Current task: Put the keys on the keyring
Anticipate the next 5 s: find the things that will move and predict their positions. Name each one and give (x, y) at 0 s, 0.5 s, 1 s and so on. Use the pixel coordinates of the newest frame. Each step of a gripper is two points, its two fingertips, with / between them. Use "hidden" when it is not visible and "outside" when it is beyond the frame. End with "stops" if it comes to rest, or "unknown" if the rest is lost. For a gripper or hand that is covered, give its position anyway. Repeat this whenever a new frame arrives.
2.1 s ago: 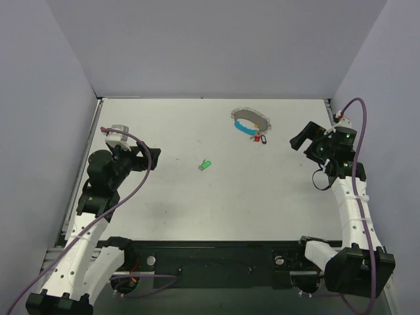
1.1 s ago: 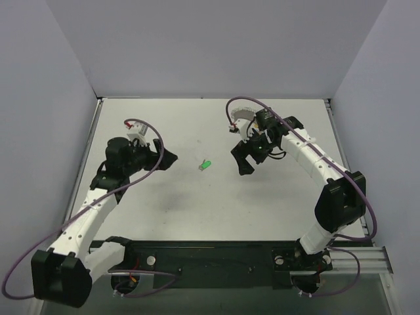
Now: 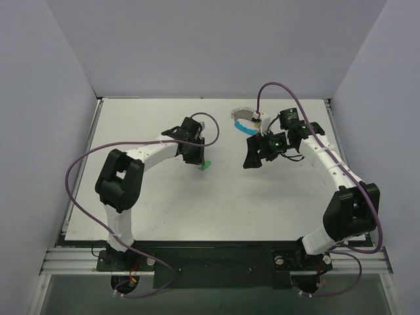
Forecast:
key with green tag: (205, 165) (205, 165) (205, 165) (205, 166) (204, 181) (212, 195) (218, 196) (219, 195) (219, 195) (220, 195) (222, 197)
robot's left gripper: (198, 164)/(203, 164) (199, 168)/(202, 168) (199, 169)/(201, 170) (201, 168)/(201, 168) (202, 173)/(202, 173) (211, 191)/(211, 191) (216, 194)/(216, 194) stops
robot's right gripper: (244, 166)/(257, 157) (244, 166)/(257, 157) (244, 166)/(257, 157) (244, 166)/(257, 157) (248, 192)/(250, 168) (239, 211)/(230, 192) (230, 201)/(227, 189) (223, 196)/(222, 189) (221, 195)/(220, 190) stops

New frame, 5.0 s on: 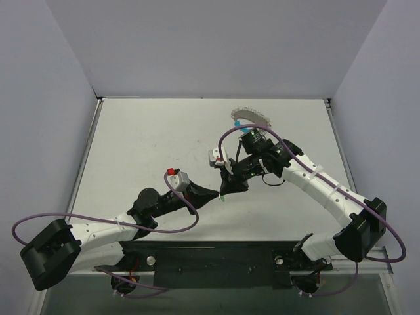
key with green tag: (222, 197) (224, 199) (229, 200) (233, 200) (232, 201) (232, 200) (231, 200) (230, 199) (229, 198) (225, 182) (229, 160)
robot's left gripper: (219, 193)/(219, 193) (216, 190)/(218, 195) (211, 191)/(215, 198) (219, 190)/(223, 196) (226, 191)/(228, 197) (228, 191)/(230, 196) (230, 193)/(232, 197) (232, 195)/(232, 196) (228, 194)/(228, 194) (226, 174)/(226, 174) (229, 157)/(229, 157)
robot's right gripper: (220, 194)/(220, 192) (222, 197)/(222, 195) (232, 195)/(231, 194) (235, 198)/(235, 196) (235, 197)/(235, 196) (234, 198)/(234, 196) (234, 197)/(234, 196) (234, 197)/(234, 196) (236, 199)/(235, 188) (238, 176)/(236, 163) (233, 150)/(234, 142)

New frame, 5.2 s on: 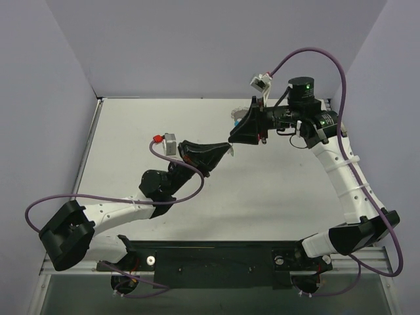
key with green tag: (231, 150) (228, 134) (224, 128) (225, 127) (223, 124) (219, 124) (217, 127) (217, 124) (218, 121) (219, 122) (232, 138)
robot's left gripper: (229, 144)/(229, 144) (225, 128)/(225, 128) (221, 121)/(221, 121) (219, 118)/(219, 118) (217, 117)/(217, 117) (216, 116)/(216, 116) (215, 115)/(215, 115) (215, 115)/(215, 115) (214, 115)/(214, 115) (211, 117)/(215, 121) (185, 125)/(190, 131)
robot's right gripper: (229, 138)/(230, 133) (229, 101)/(228, 99) (227, 105)/(226, 104) (220, 116)/(220, 115) (222, 113)/(222, 112) (220, 115)/(219, 114) (219, 116)/(218, 115) (218, 116)/(218, 116) (219, 115)/(219, 115) (221, 114)/(221, 113) (236, 131)/(236, 131)

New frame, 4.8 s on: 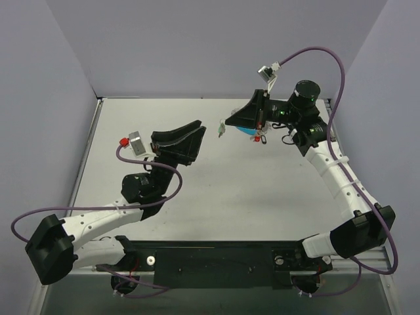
key with green tag: (221, 129) (248, 156) (272, 184) (284, 199) (278, 196) stops
robot's left gripper: (199, 120)/(203, 125) (176, 143)/(182, 149) (170, 159)/(178, 165) (170, 162)/(178, 167) (165, 163)/(174, 169) (165, 163)/(174, 169) (167, 164)/(176, 170) (171, 165)/(184, 172) (162, 156)/(179, 163) (159, 161)/(176, 170) (155, 161)/(172, 169)
robot's right gripper: (226, 121)/(226, 120) (260, 172)/(261, 171) (286, 202)/(287, 200) (282, 197)/(283, 196) (274, 192)/(275, 191) (273, 190)/(274, 189) (269, 188)/(271, 185) (268, 178)/(273, 173) (274, 174)/(283, 166) (272, 148)/(283, 145) (266, 126)/(277, 127)

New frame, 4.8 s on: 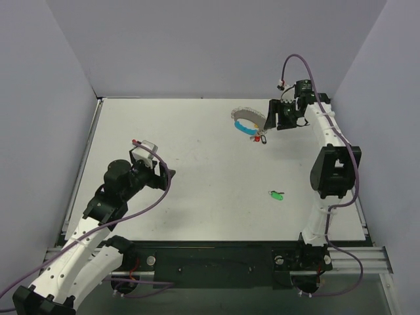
large metal keyring with blue handle: (251, 123) (251, 123) (251, 123) (251, 123) (251, 123) (251, 123) (251, 123) (251, 122) (253, 121) (235, 147) (213, 190)
robot's left gripper: (157, 162)/(174, 170) (150, 161)/(168, 167) stops
robot's right gripper: (266, 129)/(277, 129) (270, 123)/(278, 125) (269, 116)/(276, 118) (268, 112)/(273, 115) (268, 118)/(272, 122) (264, 118)/(268, 122) (266, 120)/(268, 123) (267, 122)/(269, 124) (268, 124)/(269, 125) (253, 146)/(255, 147) (229, 185)/(231, 185)

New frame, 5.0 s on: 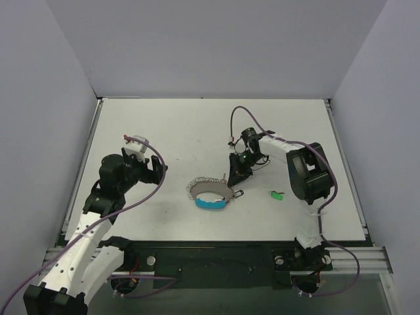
robot's left gripper: (149, 160)/(167, 166) (151, 160)/(168, 167) (152, 160)/(169, 167) (159, 163)/(174, 165) (166, 174)/(178, 169) (173, 184)/(189, 180) (171, 183)/(187, 180) (173, 182)/(190, 179) (182, 184)/(194, 182) (188, 177)/(193, 177) (180, 188)/(184, 188)
robot's right gripper: (229, 185)/(231, 185) (228, 185)/(231, 185) (239, 177)/(246, 174) (252, 168)/(259, 160) (259, 171)/(265, 166) stops

